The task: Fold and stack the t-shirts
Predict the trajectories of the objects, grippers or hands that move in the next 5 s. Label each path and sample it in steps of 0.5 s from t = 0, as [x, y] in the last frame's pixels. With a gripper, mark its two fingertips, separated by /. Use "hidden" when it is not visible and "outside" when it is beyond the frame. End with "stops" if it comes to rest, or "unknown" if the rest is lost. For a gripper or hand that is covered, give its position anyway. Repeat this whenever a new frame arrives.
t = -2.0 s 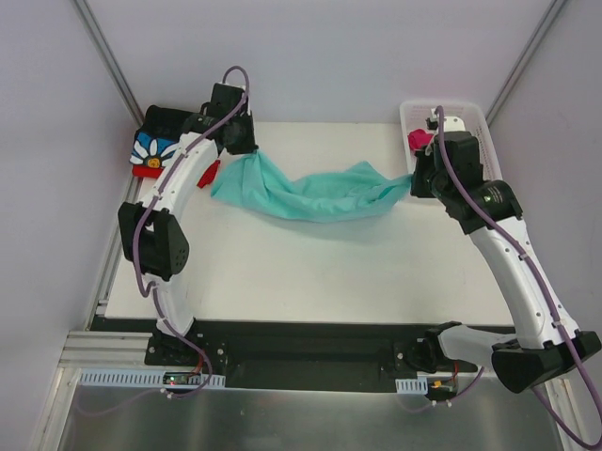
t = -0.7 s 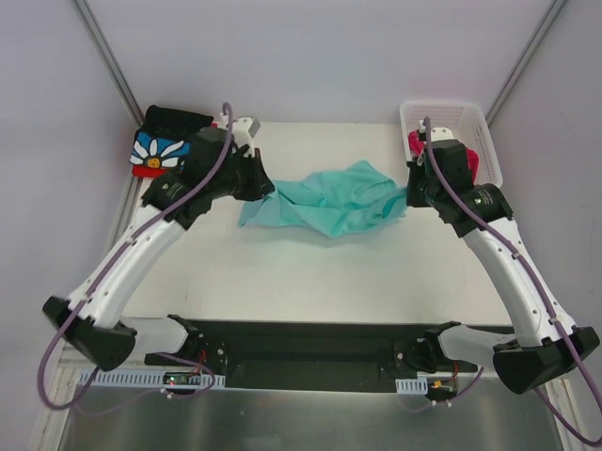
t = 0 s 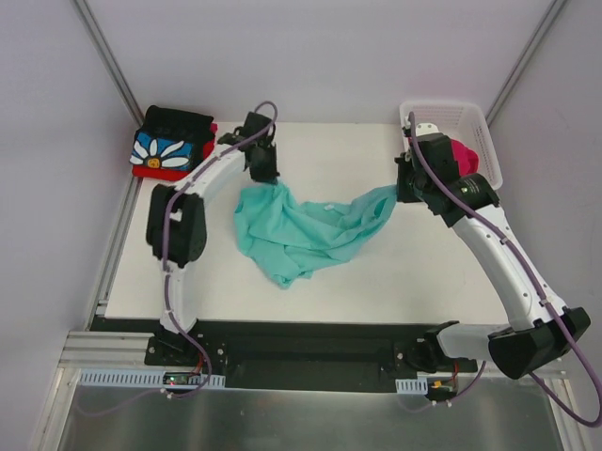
robot's left gripper: [277, 182]/[278, 182] [271, 184]/[284, 184] [251, 230]/[263, 230] [243, 237]/[255, 237] [268, 233]/[277, 230] [248, 229]/[257, 227] [232, 235]/[241, 236] [247, 234]/[254, 237] [254, 232]/[261, 235] [256, 234]/[264, 238] [262, 230]/[263, 230]
robot's right gripper: [401, 188]/[401, 188] [399, 190]/[399, 190] [392, 193]/[392, 193] [396, 193]/[396, 193] [397, 196]/[397, 196] [399, 198]/[399, 198] [397, 199]/[397, 199] [397, 201]/[397, 201] stops

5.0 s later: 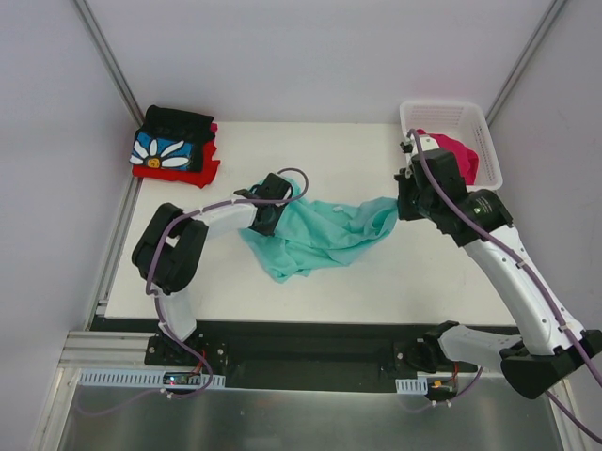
teal t-shirt: [310, 229] [306, 233] [303, 240] [308, 250] [307, 256] [321, 235] [322, 229] [320, 228] [316, 249] [317, 289] [322, 316]
robot's left gripper: [262, 230]/[263, 230] [255, 213]/[256, 213] [226, 204]/[227, 204] [196, 201]/[197, 201] [205, 192]/[206, 192] [169, 173]/[170, 173] [166, 167]/[168, 167] [164, 164]/[165, 164] [123, 198]/[124, 198] [143, 225]/[144, 226] [132, 252]/[132, 253]
robot's right gripper: [400, 203]/[400, 203] [387, 233]/[387, 233] [397, 232]/[397, 232] [446, 216]/[446, 216] [441, 199]/[441, 199] [504, 174]/[504, 174] [499, 168]/[499, 168] [504, 162]/[504, 162] [529, 222]/[529, 222] [517, 250]/[517, 250] [535, 292]/[535, 292]

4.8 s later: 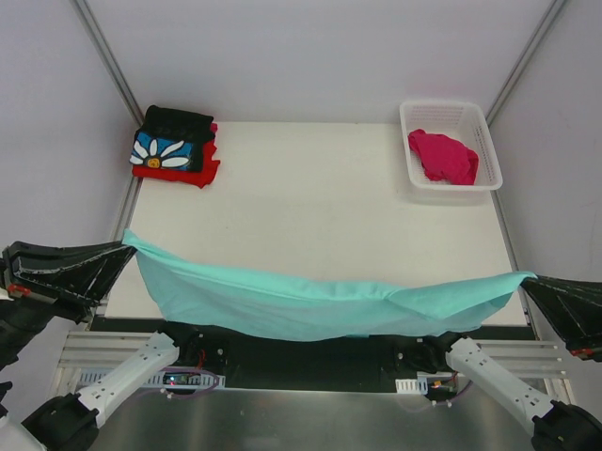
teal t-shirt: [316, 303] [333, 343] [336, 328] [335, 299] [336, 245] [331, 217] [320, 225] [318, 199] [304, 165] [318, 308] [311, 315]
robot's left gripper: [134, 238]/[135, 239] [108, 289]/[108, 290] [135, 250]/[136, 251] [208, 185]/[209, 186] [213, 152]/[215, 152] [231, 125]/[232, 125] [136, 119]/[137, 120] [132, 59]/[133, 59] [93, 61]/[94, 62] outside [50, 241]/[51, 242]
robot's right gripper: [522, 271]/[522, 271] [581, 342]/[581, 342] [566, 307]/[566, 307] [442, 206]/[442, 206] [451, 183]/[451, 183] [442, 150]/[442, 150] [515, 160]/[515, 160] [512, 77]/[512, 77] [542, 105]/[542, 105] outside outside

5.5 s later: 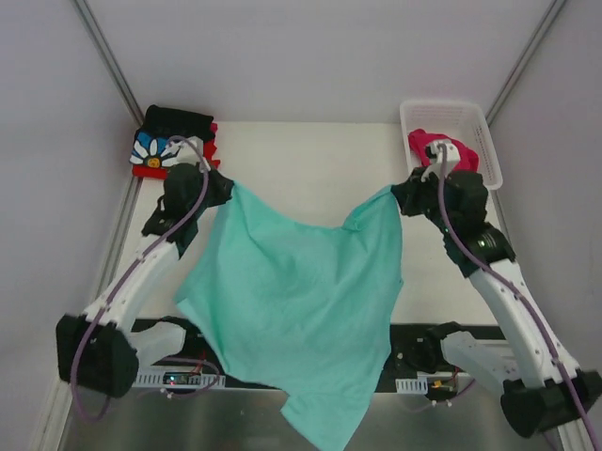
teal t-shirt: [299, 299] [311, 244] [313, 232] [313, 232] [313, 232] [313, 232] [313, 232] [313, 232] [314, 232] [314, 234] [312, 238]
robot's left gripper: [229, 180]/[229, 180] [221, 116]/[251, 109] [237, 137]/[269, 135] [246, 202]/[275, 198] [234, 230]/[265, 225] [206, 224]/[237, 216] [213, 225]/[235, 219] [212, 231]/[224, 226] [217, 226]/[222, 224] [210, 243]/[211, 243] [193, 263]/[195, 262]
robot's right gripper: [394, 187]/[394, 187] [386, 132]/[416, 134] [373, 151]/[402, 151] [365, 219]/[394, 222] [363, 238]/[393, 240] [364, 247]/[393, 247] [368, 251]/[398, 251] [368, 255]/[398, 254] [368, 257]/[397, 257] [364, 258]/[392, 257] [364, 261]/[392, 258]

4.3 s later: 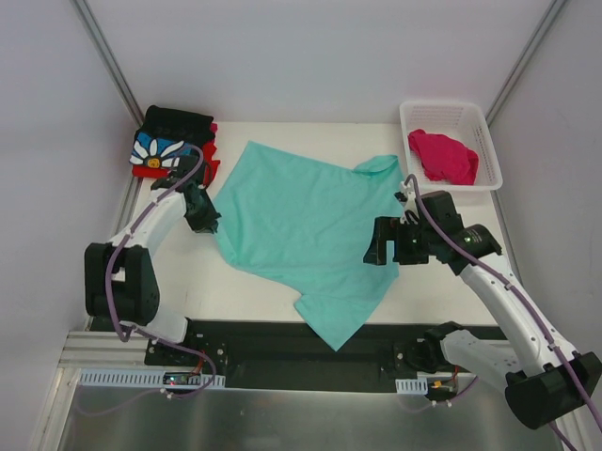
robot's left gripper: [214, 230]/[215, 230] [198, 260]/[199, 260] [174, 273]/[204, 257] [192, 255]/[223, 242] [217, 249]/[248, 241] [205, 260]/[238, 252] [213, 252]/[245, 245] [218, 228]/[250, 223] [216, 225]/[247, 220] [222, 228]/[252, 221] [220, 239]/[250, 232]
robot's right gripper: [365, 259]/[393, 258] [362, 259]/[390, 257] [365, 264]/[393, 261] [365, 258]/[394, 256] [362, 242]/[388, 250] [358, 209]/[382, 218] [358, 214]/[381, 223] [374, 244]/[406, 243] [367, 243]/[397, 238] [356, 243]/[386, 241] [355, 250]/[384, 248]

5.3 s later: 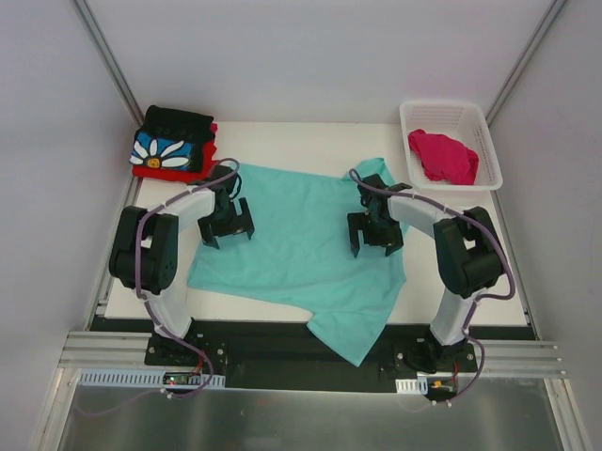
robot's left gripper: [219, 246]/[249, 238] [217, 270]/[248, 260] [218, 245]/[250, 235] [223, 226]/[255, 218] [220, 232]/[251, 224] [219, 233]/[251, 225] [217, 234]/[250, 226] stops
robot's right gripper: [356, 255]/[385, 253] [350, 270]/[379, 267] [346, 245]/[377, 243] [337, 204]/[363, 210] [333, 173]/[352, 184] [336, 176]/[355, 188] [339, 181]/[358, 193] [332, 131]/[346, 138] [333, 159]/[347, 170] stops

